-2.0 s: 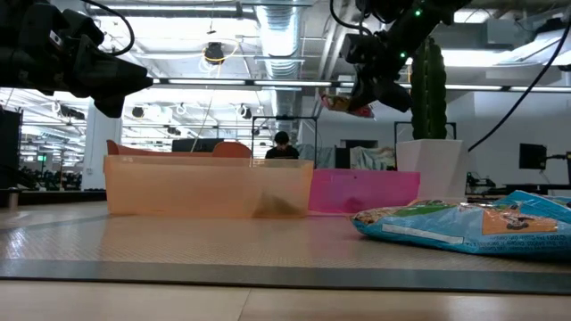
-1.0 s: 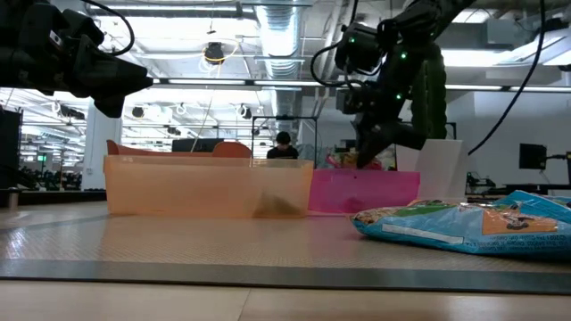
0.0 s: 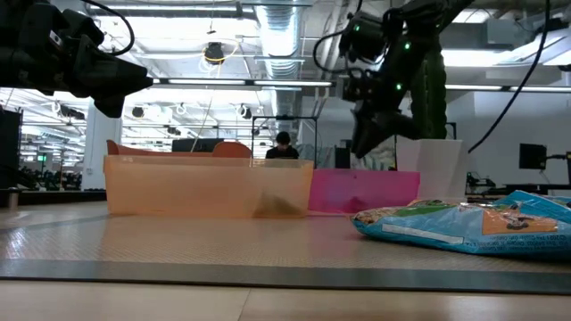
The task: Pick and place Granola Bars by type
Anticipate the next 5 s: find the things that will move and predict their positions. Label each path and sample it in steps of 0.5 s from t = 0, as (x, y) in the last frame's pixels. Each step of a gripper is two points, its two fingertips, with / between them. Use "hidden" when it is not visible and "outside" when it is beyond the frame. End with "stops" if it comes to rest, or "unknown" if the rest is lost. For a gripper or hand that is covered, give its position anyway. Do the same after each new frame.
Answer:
robot's right gripper: (358, 157)/(354, 153) (357, 113)/(361, 116) (369, 63)/(376, 76) (466, 68)/(480, 78) (492, 128)/(506, 128) (493, 137)/(509, 136) (488, 171)/(519, 169) (480, 205)/(521, 203) (470, 221)/(507, 219) (478, 222)/(492, 221) (475, 210)/(485, 210)

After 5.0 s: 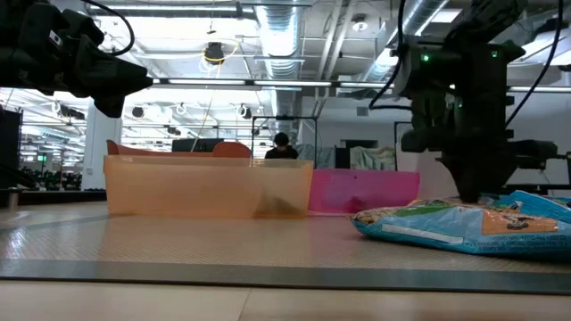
purple and white granola bar: (476, 202) (411, 161) (335, 87) (317, 58) (306, 62) (264, 66) (237, 69) (239, 67) (239, 67) (236, 62) (231, 55)
robot's left gripper: (151, 82)/(146, 75) (151, 82)/(146, 75) (151, 82)/(146, 75) (151, 82)/(146, 75) (151, 82)/(146, 75) (151, 82)/(146, 76) (151, 83)/(147, 76) (151, 83)/(147, 77) (155, 84)/(155, 72) (160, 71)/(159, 59) (191, 65)/(192, 48)
robot's right gripper: (475, 210)/(485, 210) (403, 164)/(412, 169) (324, 85)/(328, 94) (308, 48)/(310, 58) (305, 54)/(307, 63) (250, 61)/(253, 68) (227, 58)/(230, 65) (230, 59)/(233, 66) (230, 57)/(232, 64) (229, 55)/(231, 62) (221, 44)/(224, 52)

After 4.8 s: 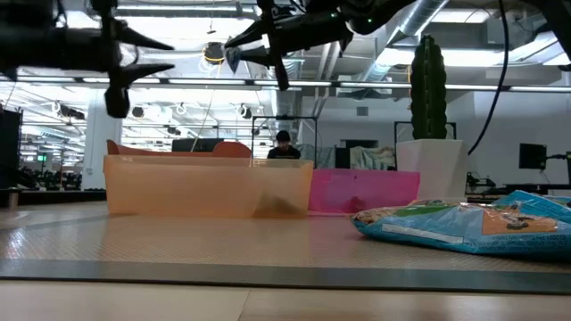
purple and white granola bar: (232, 57) (229, 52) (227, 49) (224, 47) (224, 50) (214, 79) (185, 128) (185, 138) (184, 145) hidden hidden
robot's left gripper: (174, 65)/(173, 52) (207, 77)/(211, 52) (227, 63)/(230, 36) (235, 67)/(240, 44) (235, 63)/(236, 59) (223, 91)/(225, 89) (182, 142)/(185, 141) (184, 140)/(187, 137) (183, 141)/(190, 135) (186, 136)/(194, 129) (211, 100)/(216, 90)
robot's right gripper: (223, 47)/(226, 54) (220, 39)/(222, 47) (219, 37)/(221, 45) (218, 34)/(220, 43) (219, 37)/(222, 45) (239, 73)/(246, 88) (244, 82)/(255, 100) stops

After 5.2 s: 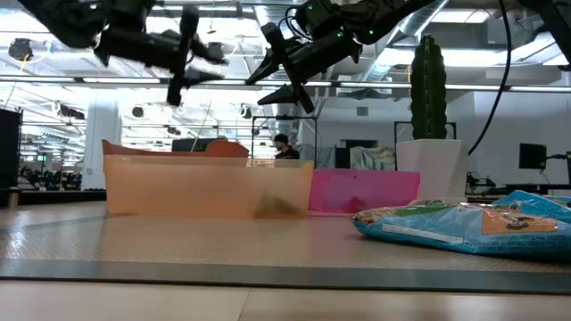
blue-wrapped granola bar: (548, 213) (548, 213) (548, 213) (548, 213) (548, 213) (548, 213) (548, 213) (548, 212) (542, 204) (512, 175) (412, 90)
robot's left gripper: (223, 78)/(227, 67) (245, 7)/outside outside outside outside outside outside outside outside outside outside
robot's right gripper: (245, 85)/(256, 103) (253, 88)/(264, 105) (316, 81)/(327, 97) (421, 93)/(444, 102) (527, 140)/(564, 132) (540, 198)/outside (538, 223)/outside (548, 223)/(566, 221) (547, 218)/(553, 217) (500, 189)/(505, 189) (400, 91)/(402, 93)

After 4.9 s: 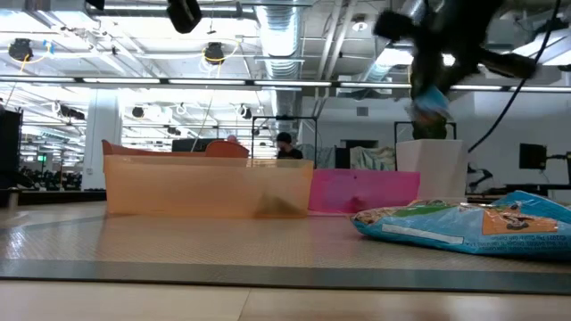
blue-wrapped granola bar: (430, 107) (339, 21) hidden hidden hidden hidden hidden hidden hidden hidden hidden
robot's right gripper: (418, 113)/(422, 114) (329, 22)/(331, 25) outside outside outside outside outside outside outside outside outside

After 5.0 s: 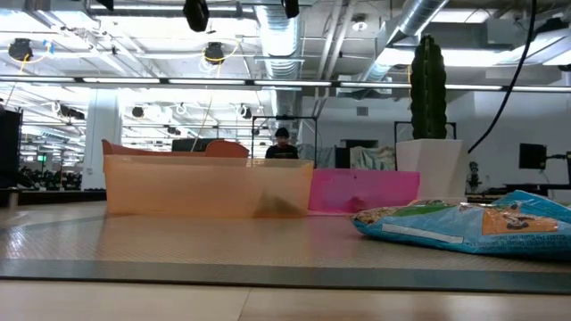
blue-wrapped granola bar: hidden hidden hidden hidden hidden (228, 6) (222, 30) (211, 70) (188, 103) (177, 117) (167, 132)
robot's left gripper: outside outside outside outside outside outside (240, 15)/(240, 14) (227, 58)/(227, 57) (197, 98)/(197, 98) (188, 105)/(188, 105) (176, 127)/(177, 126)
robot's right gripper: outside outside outside outside outside outside/(237, 1) outside/(246, 18) outside/(248, 21) (243, 8)/(255, 32) (245, 13)/(257, 37) (244, 13)/(257, 37)

